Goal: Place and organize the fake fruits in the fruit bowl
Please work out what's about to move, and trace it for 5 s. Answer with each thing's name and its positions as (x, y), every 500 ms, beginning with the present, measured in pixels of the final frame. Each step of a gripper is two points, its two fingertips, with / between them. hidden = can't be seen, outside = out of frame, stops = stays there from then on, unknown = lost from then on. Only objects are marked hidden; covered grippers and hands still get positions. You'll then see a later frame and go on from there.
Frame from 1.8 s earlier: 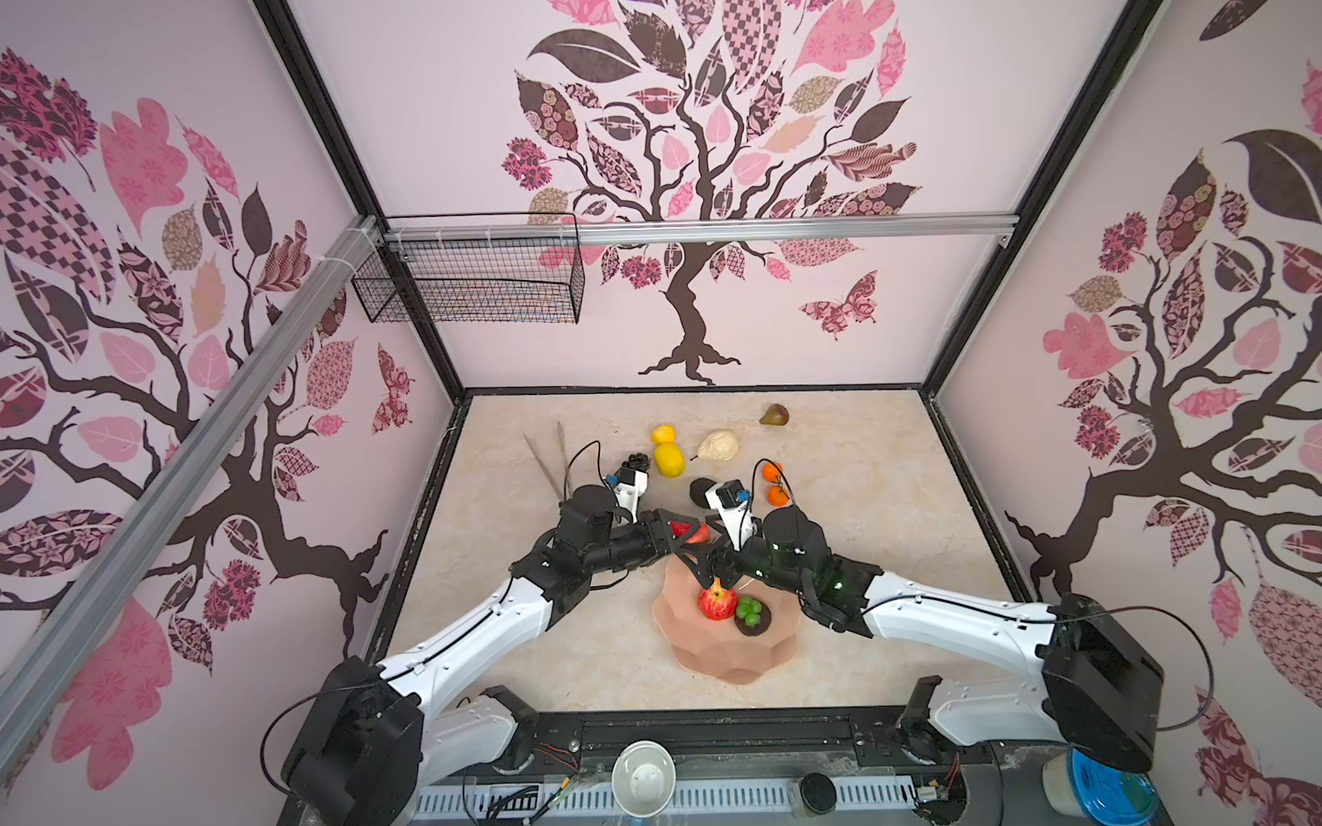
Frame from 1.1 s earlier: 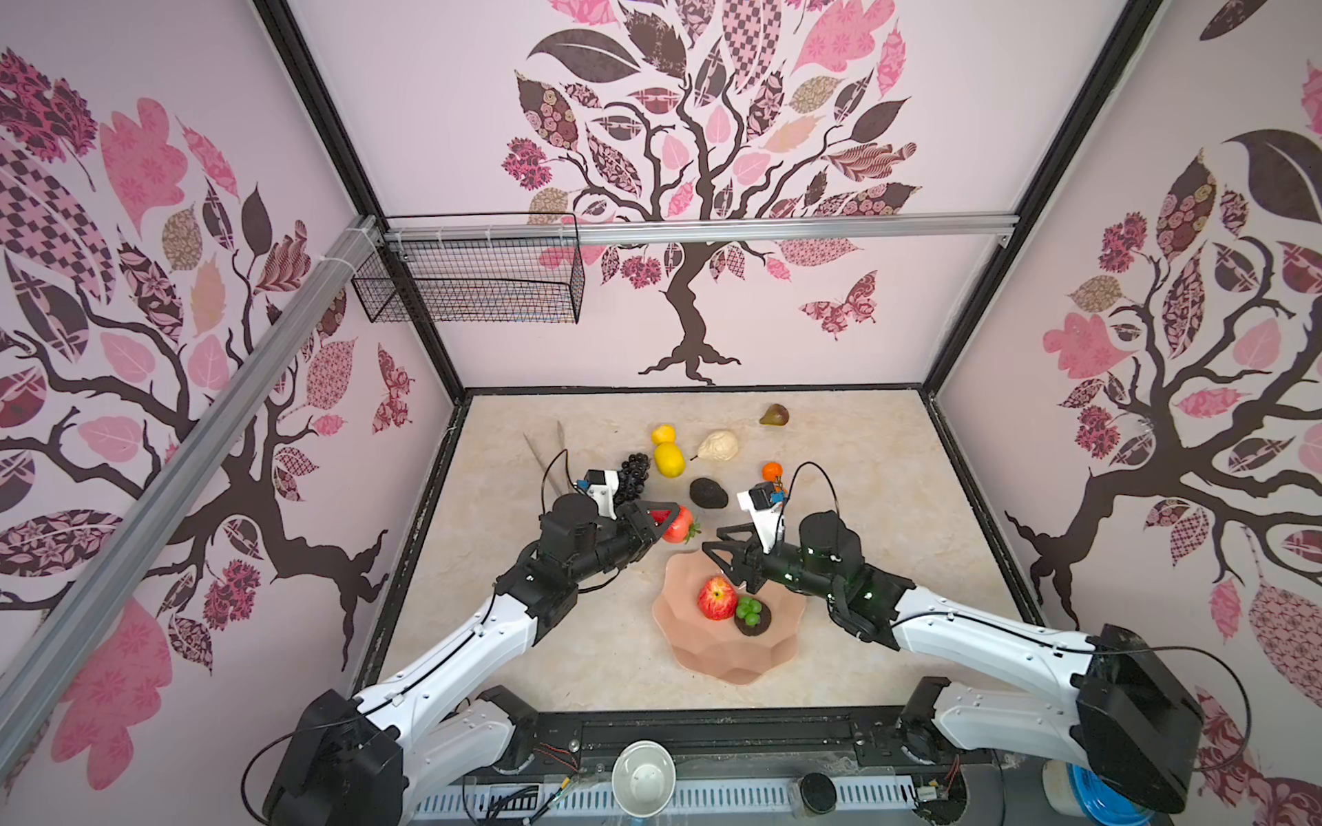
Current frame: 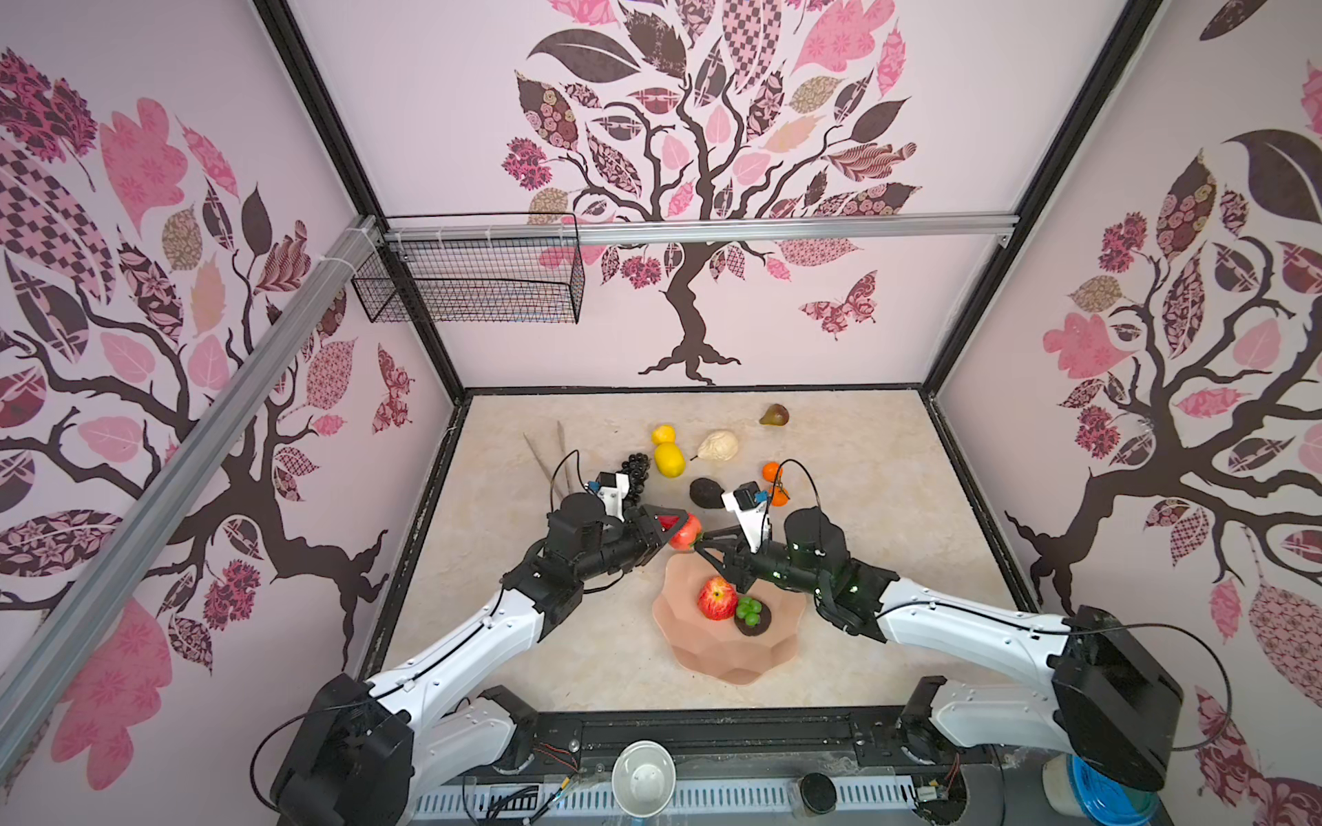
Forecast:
red strawberry: (682, 531) (684, 533) (690, 535) (713, 589) (730, 627) (733, 641) (737, 650) stops
robot's left gripper: (677, 530)/(687, 519) (678, 531)/(688, 520) (666, 540)/(690, 521) (597, 527)/(637, 514) (571, 535)/(616, 521) (570, 540)/(615, 527) (570, 542)/(616, 529) (572, 541)/(617, 529) (572, 542)/(617, 530) (586, 541)/(630, 530) (654, 515)/(698, 512)
robot's right gripper: (694, 547)/(703, 538) (697, 546)/(699, 544) (701, 545)/(703, 543) (726, 591)/(728, 590) (743, 639)/(746, 637) (745, 650)/(748, 649) (748, 658)/(750, 656) (750, 660)/(755, 657) (746, 662)/(759, 654) (749, 617)/(780, 599) (767, 546)/(813, 540)

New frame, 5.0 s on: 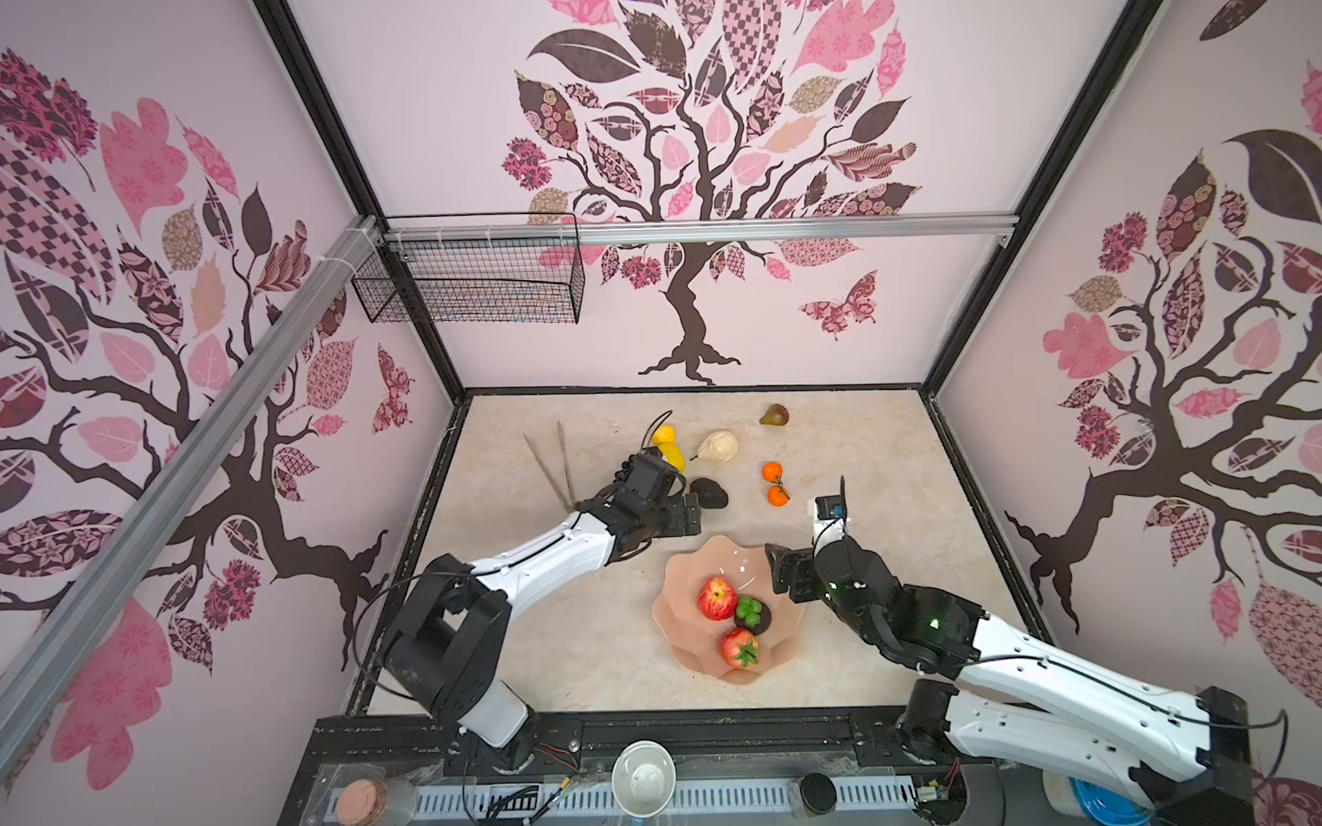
dark avocado: (708, 494) (708, 494) (708, 494) (709, 494) (711, 491) (708, 480) (698, 513) (702, 530) (717, 544) stops
robot's left gripper: (654, 515)/(698, 512) (677, 503)/(720, 495) (679, 490)/(718, 477) (688, 492)/(715, 482) (696, 486)/(718, 478) (694, 473)/(716, 463) (683, 510)/(703, 498) (692, 520)/(709, 507) (712, 536)/(730, 525) (708, 545)/(725, 533) (711, 547)/(729, 535)
robot's right gripper: (767, 546)/(813, 540) (777, 556)/(824, 554) (785, 563)/(831, 561) (790, 565)/(837, 563) (788, 567)/(834, 565) (785, 565)/(831, 561) (745, 573)/(782, 551) (716, 577)/(749, 544) (703, 572)/(739, 539) (701, 565)/(732, 536) (693, 563)/(719, 536)

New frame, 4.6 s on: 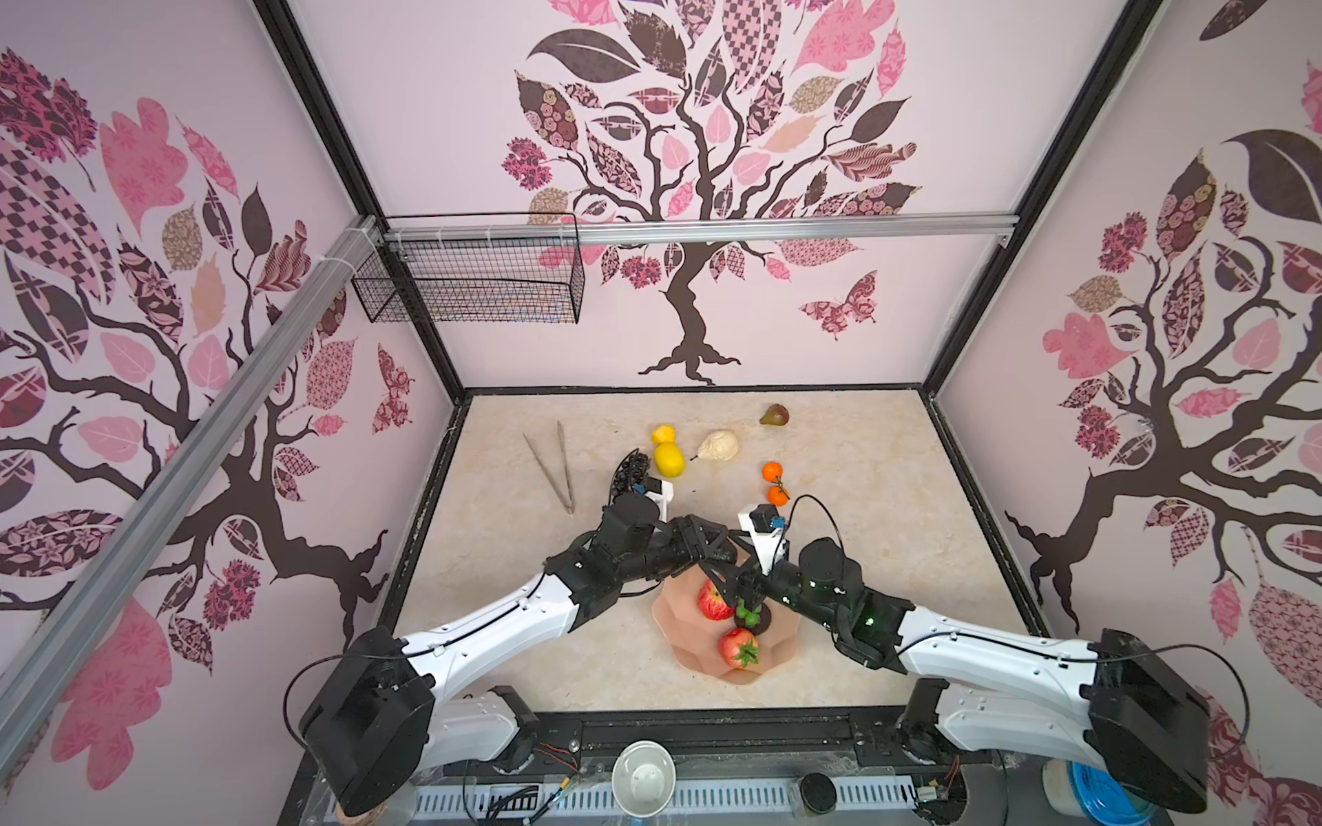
dark avocado: (717, 549) (715, 549) (715, 551) (717, 565) (718, 597) (710, 630) (706, 630) hidden hidden hidden (708, 628)
robot's left gripper: (709, 545)/(726, 534) (711, 547)/(729, 536) (706, 549)/(732, 533) (612, 511)/(652, 495) (567, 532)/(616, 521) (561, 534)/(612, 524) (553, 536)/(604, 525) (554, 534)/(604, 522) (552, 533)/(603, 522) (552, 534)/(603, 522) (575, 538)/(623, 530)
robot's right gripper: (700, 561)/(729, 534) (694, 562)/(717, 537) (699, 562)/(717, 543) (709, 565)/(729, 548) (706, 614)/(725, 591) (701, 640)/(716, 612) (692, 640)/(705, 611) (697, 650)/(709, 621) (696, 655)/(710, 620) (694, 656)/(711, 618) (697, 618)/(723, 576)

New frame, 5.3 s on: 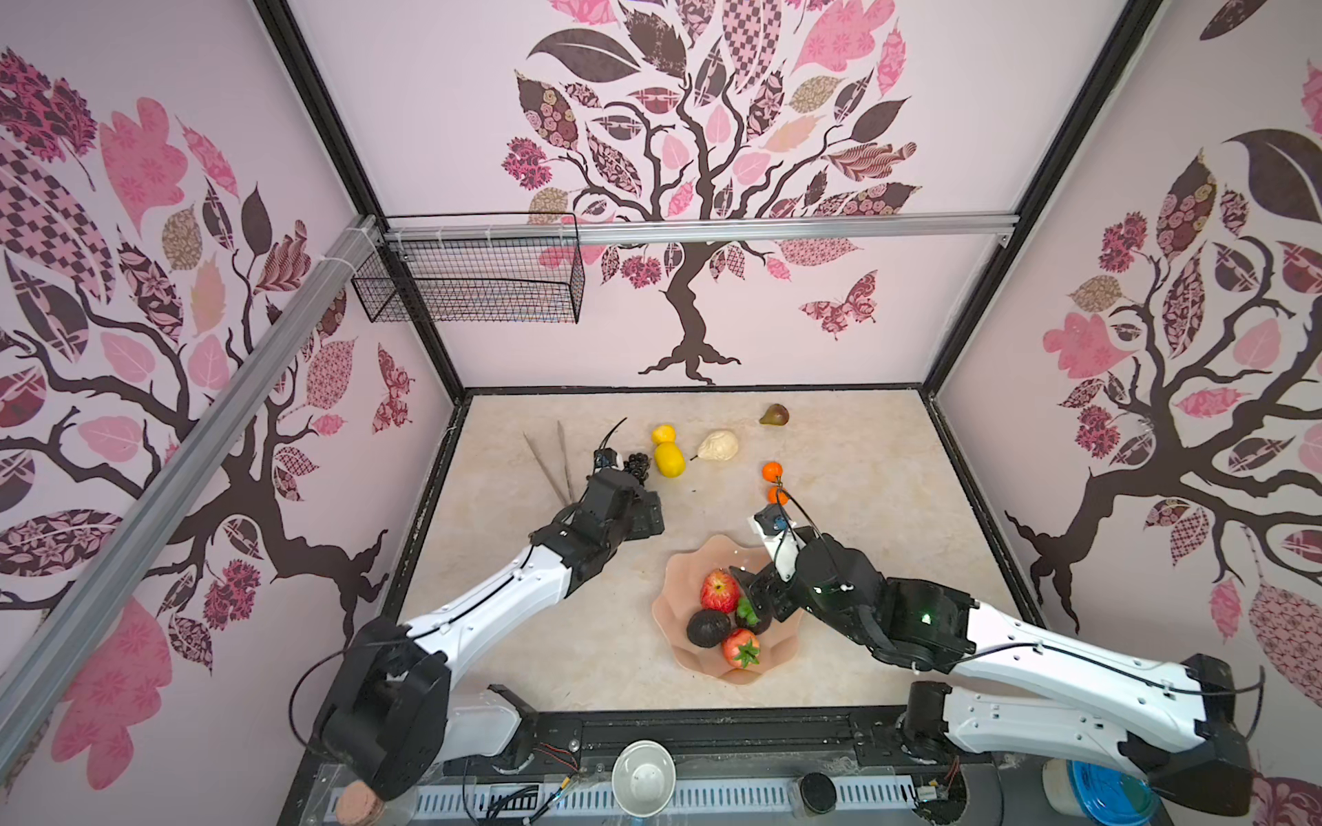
yellow lemon: (669, 458) hidden hidden hidden hidden hidden (702, 516) (718, 528) (733, 541) (738, 545) (747, 541)
robot's left gripper: (614, 508)/(659, 503) (656, 478)/(698, 476) (651, 472)/(689, 467) (653, 465)/(686, 460) (656, 463)/(682, 460) (652, 463)/(678, 458) (679, 500)/(705, 509) (720, 531)/(741, 556) (726, 535)/(745, 563) (732, 540)/(751, 570) (720, 534)/(751, 580)
robot's right gripper: (731, 570)/(771, 536) (760, 564)/(806, 540) (761, 572)/(806, 548) (752, 576)/(799, 549) (750, 577)/(798, 550) (760, 562)/(810, 545) (765, 523)/(807, 525) (734, 527)/(766, 526) (726, 548)/(752, 545) (722, 557)/(744, 551) (728, 547)/(751, 541)

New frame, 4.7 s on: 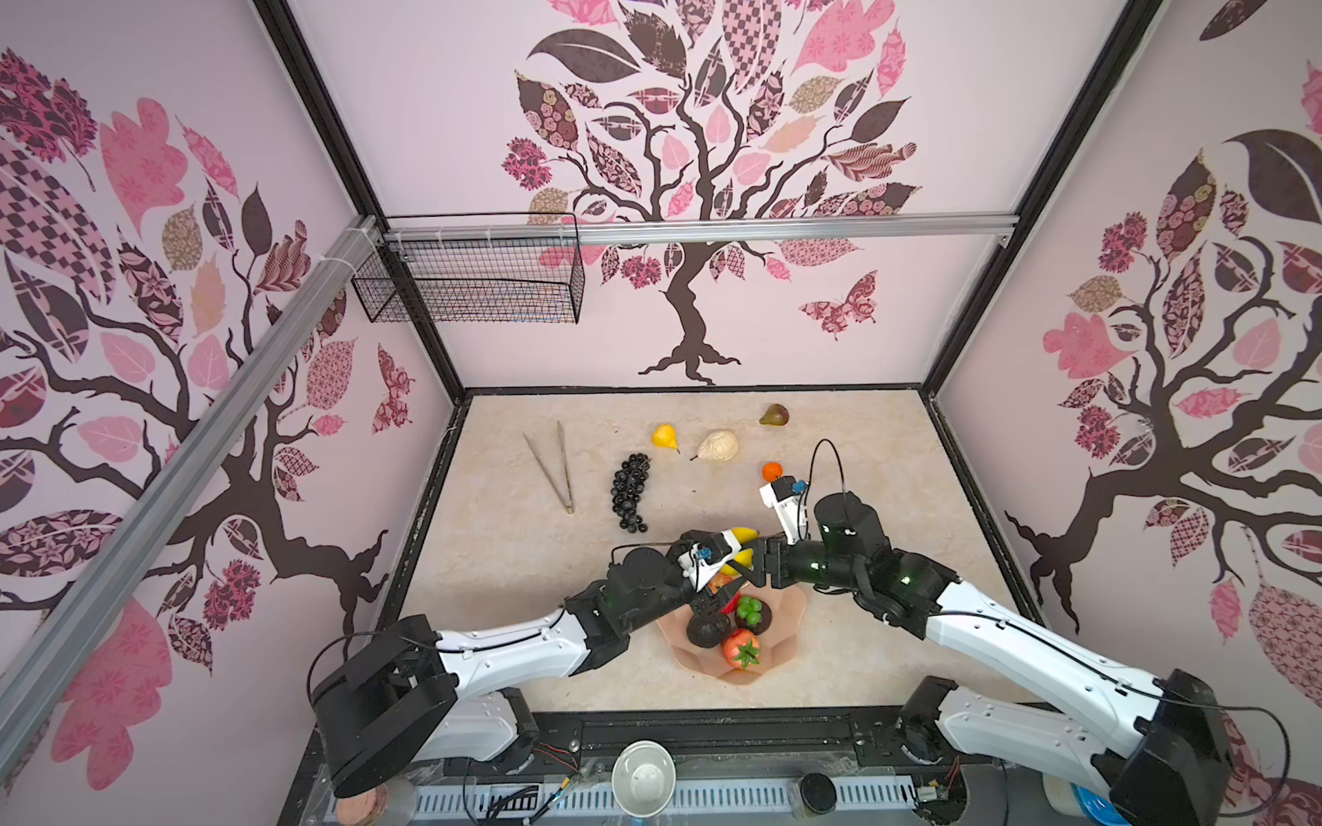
yellow lemon: (740, 547) (754, 536) (755, 545) (755, 557) (754, 568) stops
robot's left gripper: (730, 538)/(753, 575) (699, 527)/(736, 570) (651, 524)/(696, 555) (643, 522)/(689, 549) (641, 521)/(687, 548) (640, 521)/(686, 548) (641, 523)/(687, 550) (633, 516)/(680, 533) (672, 458)/(716, 468) (698, 437)/(736, 455) (698, 435)/(736, 452)
robot's right gripper: (723, 555)/(744, 550) (738, 538)/(764, 531) (744, 559)/(771, 554) (741, 568)/(769, 563) (739, 573)/(767, 569) (737, 575)/(769, 570) (737, 573)/(772, 568) (749, 555)/(790, 548) (782, 542)/(823, 537) (790, 552)/(830, 548) (789, 555)/(829, 551)

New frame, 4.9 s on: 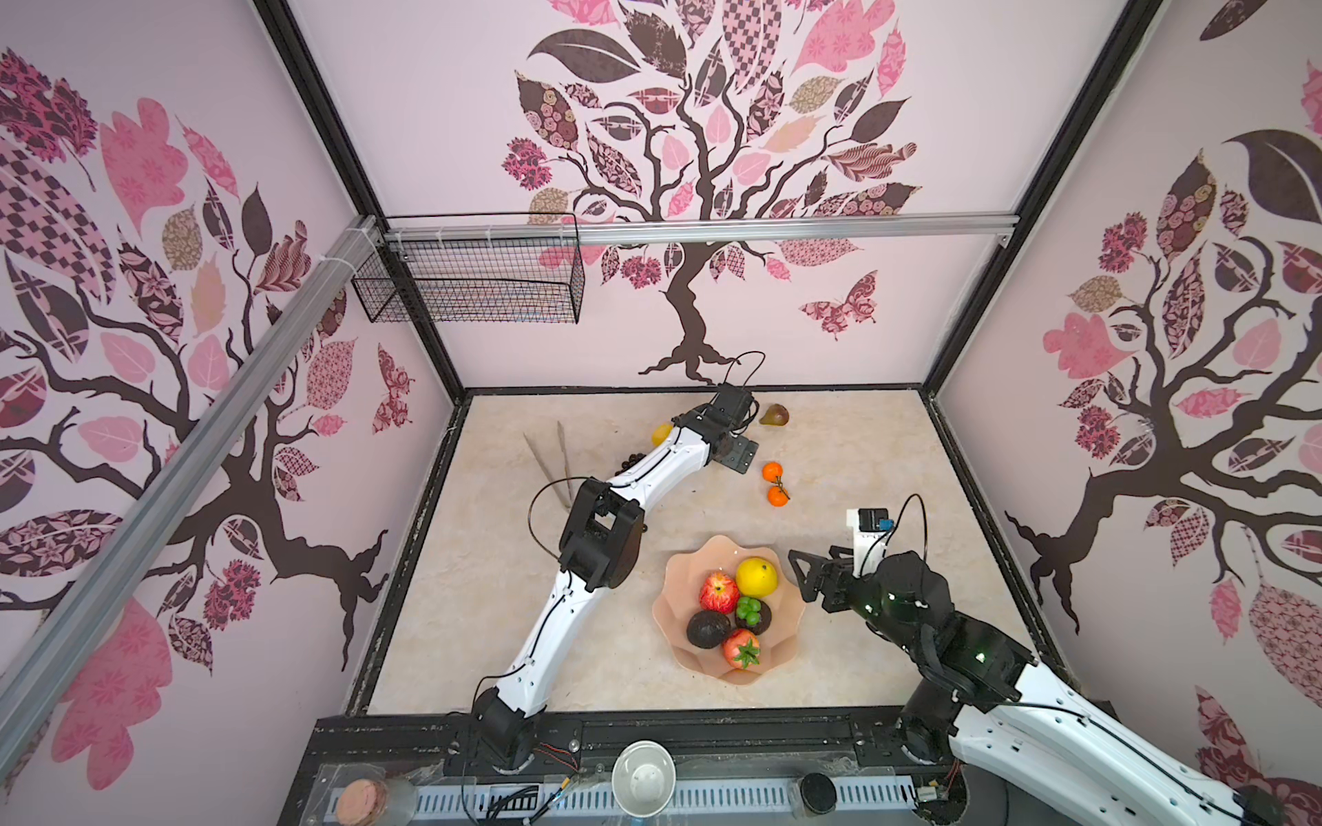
cream pear: hidden hidden hidden hidden (725, 446) hidden hidden (713, 453) (710, 482) (717, 505) (725, 515)
robot's left gripper: (701, 433)/(739, 452) (706, 440)/(741, 453) (708, 451)/(741, 461) (710, 455)/(732, 459) (712, 432)/(747, 435) (715, 441)/(748, 444) (718, 443)/(742, 442) (705, 437)/(726, 425) (704, 494)/(717, 475) (714, 516)/(725, 495) (729, 533)/(741, 512)
robot's right gripper: (789, 554)/(829, 550) (787, 556)/(827, 552) (785, 557)/(826, 554) (785, 556)/(829, 553) (782, 557)/(827, 553) (784, 557)/(827, 555) (785, 563)/(828, 562) (776, 563)/(819, 560) (746, 550)/(780, 544) (725, 544)/(750, 534) (718, 544)/(742, 536)

